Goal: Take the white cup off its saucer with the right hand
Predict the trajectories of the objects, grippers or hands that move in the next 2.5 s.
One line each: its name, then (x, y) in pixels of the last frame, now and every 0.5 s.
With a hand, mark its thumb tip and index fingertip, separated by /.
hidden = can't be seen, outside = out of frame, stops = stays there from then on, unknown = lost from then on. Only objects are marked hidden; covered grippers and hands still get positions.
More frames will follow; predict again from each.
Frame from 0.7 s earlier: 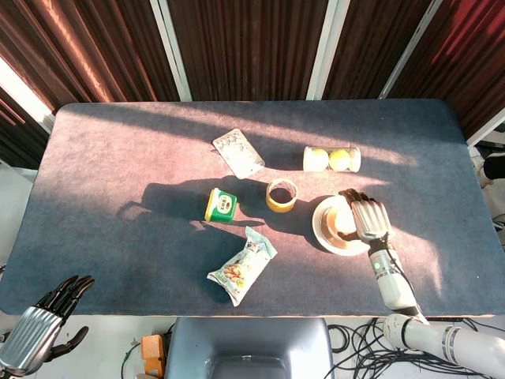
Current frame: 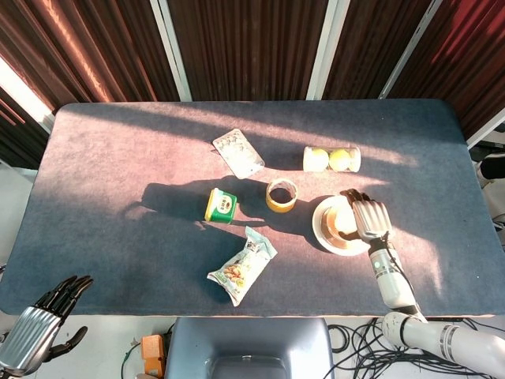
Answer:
white cup: (344, 220) (346, 220) (339, 232) (323, 257) (315, 272) (310, 272)
right robot hand: (339, 233)/(341, 193) (339, 231)/(343, 206) (330, 242)/(335, 221) (315, 268)/(316, 245) (311, 285)/(306, 259) (312, 287)/(301, 235)

